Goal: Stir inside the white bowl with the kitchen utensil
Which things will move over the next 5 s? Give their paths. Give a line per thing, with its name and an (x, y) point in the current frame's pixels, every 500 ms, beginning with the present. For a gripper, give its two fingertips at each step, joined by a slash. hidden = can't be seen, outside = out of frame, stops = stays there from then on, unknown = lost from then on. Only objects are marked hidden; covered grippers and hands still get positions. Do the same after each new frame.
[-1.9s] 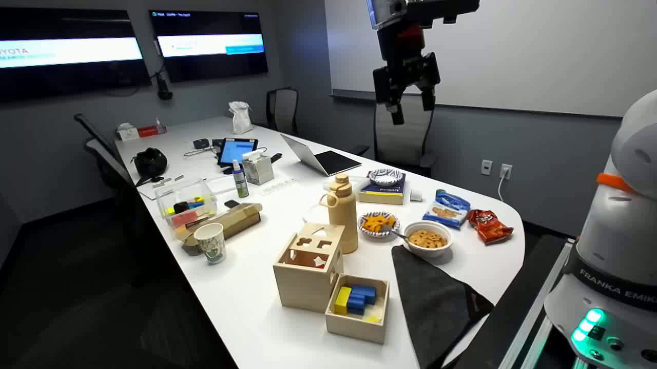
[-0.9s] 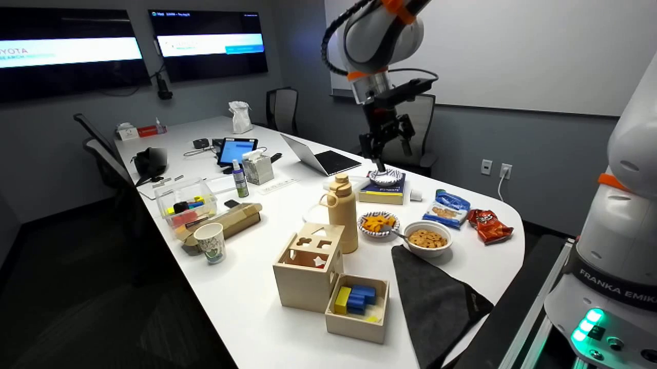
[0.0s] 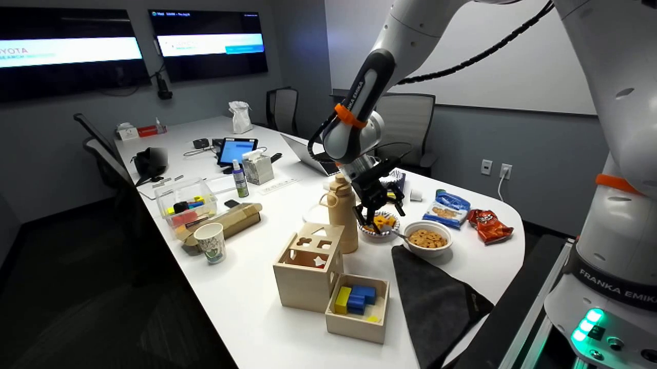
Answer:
gripper: (403, 216)/(381, 233) (402, 216)/(380, 232) (407, 223)/(385, 240) (409, 222)/(388, 239) (420, 217)/(403, 238) (427, 209)/(419, 234) (418, 216)/(418, 241) (419, 223)/(419, 249) (417, 224)/(415, 249) (423, 216)/(419, 241) (409, 216)/(405, 242)

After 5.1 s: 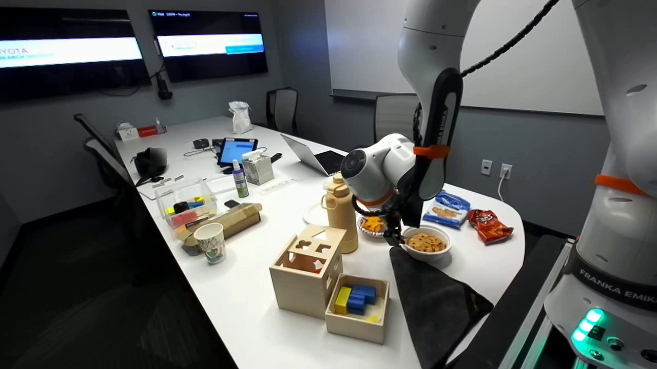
metal serving spatula: (395, 233) (395, 233) (395, 233) (395, 233) (394, 231) (394, 230) (394, 229) (396, 227) (400, 220) (397, 213) (400, 214)
gripper: (406, 215)/(401, 241) (399, 218)/(393, 243) (401, 221)/(395, 246) (402, 224)/(397, 243) (401, 230)/(399, 236) (402, 230)/(400, 235) (400, 231)/(400, 232) (403, 230)/(403, 231) (410, 219)/(410, 220) stops

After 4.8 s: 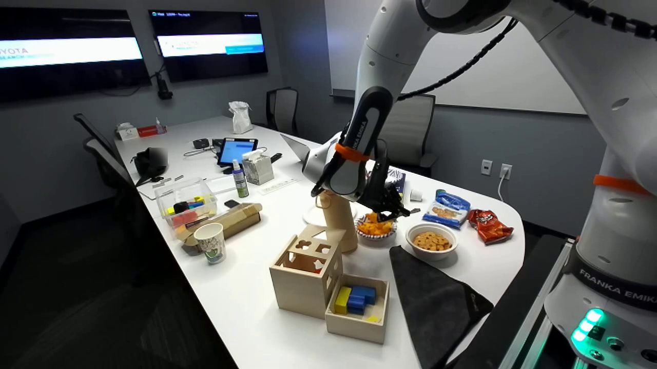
metal serving spatula: (397, 213) (404, 215) (416, 214) (430, 213) (439, 217) (443, 223) (449, 226) (463, 226) (471, 229) (468, 233) (466, 234)
gripper: (407, 213)/(407, 214) (413, 214)/(412, 215) (425, 211)/(425, 212) (443, 208)/(443, 209) (453, 211)/(453, 212) (461, 217)/(461, 218) (467, 220)/(467, 221) (481, 221)/(481, 222) (489, 223)/(489, 224) (486, 228)/(485, 228) (483, 228)/(482, 229)

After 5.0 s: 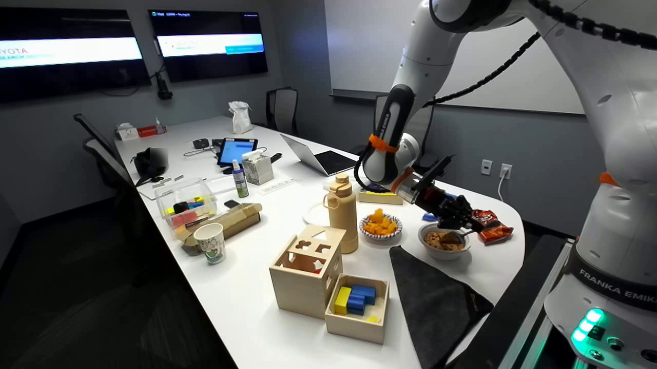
gripper: (483, 228)/(482, 229) (477, 228)/(477, 229) (483, 225)/(482, 226) (492, 222)/(491, 223) (480, 227)/(479, 228) (475, 228)/(475, 228) (478, 227)/(477, 227) (482, 227)/(481, 227) (472, 232)/(471, 232) (469, 231)/(468, 232) (480, 225)/(479, 226)

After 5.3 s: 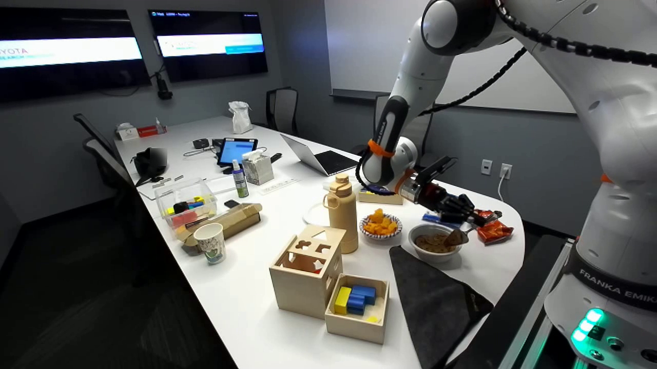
metal serving spatula: (470, 230) (465, 228) (456, 231) (456, 233) (459, 234) (462, 236) (458, 237) (467, 234) (457, 233) (456, 230) (447, 225)
gripper: (486, 222)/(485, 223) (479, 223)/(478, 223) (469, 226)/(469, 227) (477, 224)/(477, 225) (488, 219)/(488, 220) (479, 230)/(478, 230) (474, 232)/(474, 233) (483, 228)/(483, 229) (476, 232)/(475, 233) (474, 230)/(474, 230) (467, 226)/(466, 227)

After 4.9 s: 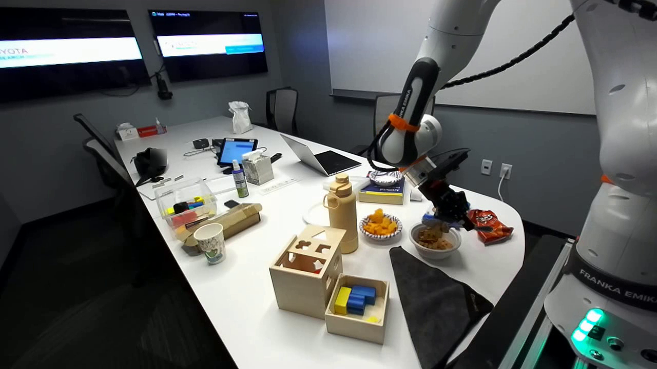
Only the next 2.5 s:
metal serving spatula: (454, 227) (430, 221) (416, 221) (404, 222) (400, 224) (399, 226)
gripper: (472, 228)/(472, 228) (449, 224)/(448, 224) (430, 221)/(430, 222) (422, 224)/(422, 225) (416, 228)/(415, 229) (418, 222)/(413, 232)

